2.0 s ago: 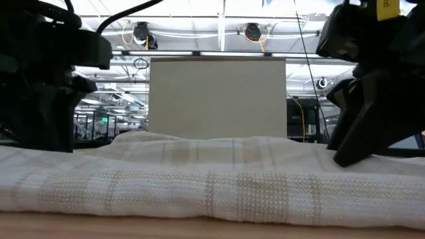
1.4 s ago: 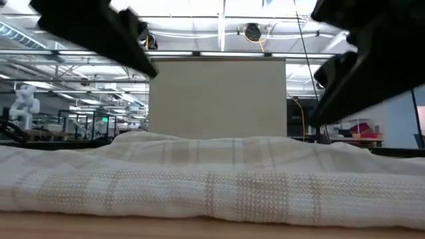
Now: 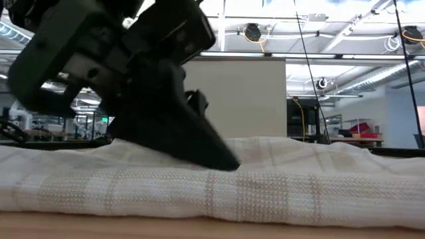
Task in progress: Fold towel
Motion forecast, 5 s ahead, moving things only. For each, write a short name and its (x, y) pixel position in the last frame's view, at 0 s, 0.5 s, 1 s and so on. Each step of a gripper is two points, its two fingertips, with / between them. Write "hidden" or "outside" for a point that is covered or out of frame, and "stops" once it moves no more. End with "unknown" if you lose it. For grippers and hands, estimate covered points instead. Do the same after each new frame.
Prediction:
cream plaid towel: (216, 178) (216, 178) (223, 174) (237, 167) (227, 175) (222, 169) (221, 163) (219, 165) (216, 166) stops
robot's left gripper: (235, 169)/(229, 172) (221, 184)/(214, 189) (220, 185)/(212, 190) (223, 182)/(216, 186) (224, 180)/(216, 185) (208, 171)/(197, 176) (200, 180)/(187, 188) (188, 187)/(168, 196) stops
robot's right gripper: outside outside outside (275, 42)/(274, 42) (216, 120)/(216, 120) (200, 100)/(200, 100) (147, 85)/(147, 85) (164, 84)/(154, 78) (343, 84)/(304, 76) outside/(385, 145) (373, 176)/(354, 155)

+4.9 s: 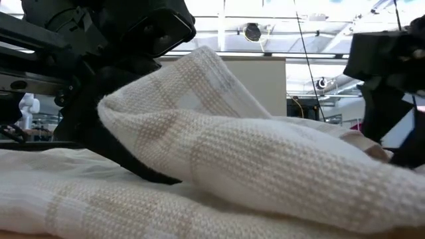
cream plaid towel: (216, 166) (213, 164) (211, 157) (213, 161) (217, 169) (220, 173) stops
robot's left gripper: (186, 189)/(166, 200) (179, 190)/(155, 201) (163, 117)/(138, 120) (121, 165)/(103, 176) (118, 166)/(97, 177) (120, 166)/(99, 177) (122, 165)/(101, 175) (119, 167)/(96, 177) (125, 158)/(102, 167) (122, 139)/(92, 145) (147, 159)/(124, 167)
robot's right gripper: (384, 180)/(360, 157) (372, 166)/(370, 165) (350, 77)/(350, 77) (263, 82)/(263, 82) (220, 115)/(215, 113) (220, 103)/(209, 88) (201, 96)/(191, 82) (221, 71)/(212, 64) outside/(229, 1) (227, 33)/(202, 64) (226, 131)/(213, 130)

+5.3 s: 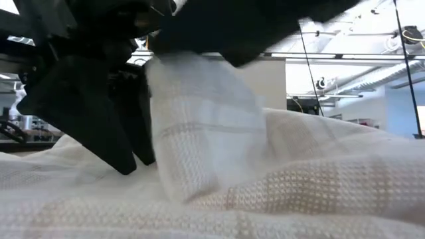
cream plaid towel: (222, 173) (222, 173) (222, 174) (220, 163) (213, 141) (203, 157) (199, 163) (190, 171) (190, 176) (204, 180) (218, 183)
robot's left gripper: (151, 163)/(129, 172) (158, 162)/(139, 170) (158, 161)/(138, 169) (159, 161)/(139, 169) (168, 155)/(151, 163) (158, 162)/(141, 170) (164, 146)/(150, 156) (163, 125)/(154, 132) (196, 116)/(189, 121) (176, 160)/(166, 169) (181, 116)/(172, 120)
robot's right gripper: (169, 67)/(167, 71) (122, 29)/(120, 33) (182, 98)/(167, 95) (167, 127)/(166, 126) outside outside outside outside/(274, 213) (304, 236)/(275, 202) (382, 201)/(343, 176) (363, 91)/(333, 88)

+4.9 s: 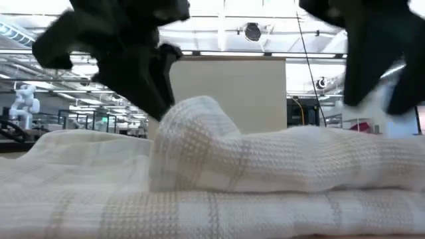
cream plaid towel: (219, 183) (214, 181) (208, 179) (203, 177) (199, 177) (209, 178) (207, 176) (207, 175) (213, 178) (219, 181) (219, 182)
robot's left gripper: (174, 121)/(165, 125) (205, 140)/(198, 145) (187, 172)/(176, 181) (155, 186)/(138, 196) (154, 185)/(137, 195) (179, 177)/(164, 186) (203, 166)/(191, 176) (208, 134)/(199, 144) (113, 98)/(90, 101) outside outside
robot's right gripper: (389, 125)/(352, 116) (299, 128)/(288, 115) (244, 158)/(238, 146) (171, 111)/(166, 105) (233, 98)/(215, 98) (255, 102)/(245, 103) (254, 146)/(248, 144) (297, 173)/(288, 170) (309, 116)/(298, 118) (266, 17)/(246, 42) (169, 3)/(167, 36)

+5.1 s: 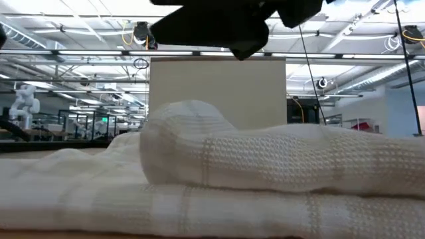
cream plaid towel: (219, 182) (218, 183) (214, 183) (214, 183) (214, 183) (214, 182) (208, 179) (188, 168) (186, 166) stops
robot's left gripper: outside outside outside outside outside outside outside (59, 39)/(58, 40) (134, 40)/(133, 40) (132, 39)/(132, 39) (162, 15)/(162, 16)
robot's right gripper: (156, 6)/(158, 40) (155, 21)/(159, 53) (155, 23)/(159, 53) (156, 36)/(160, 61) (162, 37)/(165, 64) (236, 71)/(216, 96) (257, 144)/(242, 144) (156, 187)/(160, 182) (156, 139)/(158, 139) (264, 113)/(254, 118) (252, 218)/(244, 208)

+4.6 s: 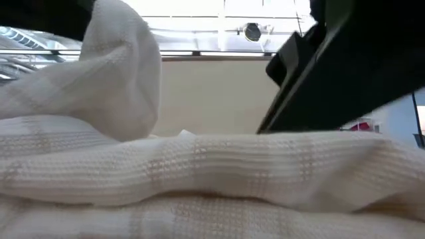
cream plaid towel: (186, 166) (184, 164) (183, 163) (183, 163) (183, 164) (179, 167) (176, 168) (176, 160) (171, 151) (172, 148) (174, 145)
robot's left gripper: (133, 36)/(133, 37) (167, 9)/(166, 9) (159, 25)/(159, 25) (162, 28)/(162, 29) (165, 30)/(164, 31) outside outside outside outside (274, 46)/(269, 49) (307, 38)/(291, 56)
robot's right gripper: (270, 140)/(259, 142) (244, 213)/(237, 203) (247, 197)/(239, 189) (167, 67)/(170, 85) (29, 113)/(60, 125) outside/(35, 201) outside/(27, 185) (132, 81)/(142, 90) (337, 172)/(310, 166) (299, 183)/(284, 174) (321, 141)/(301, 140)

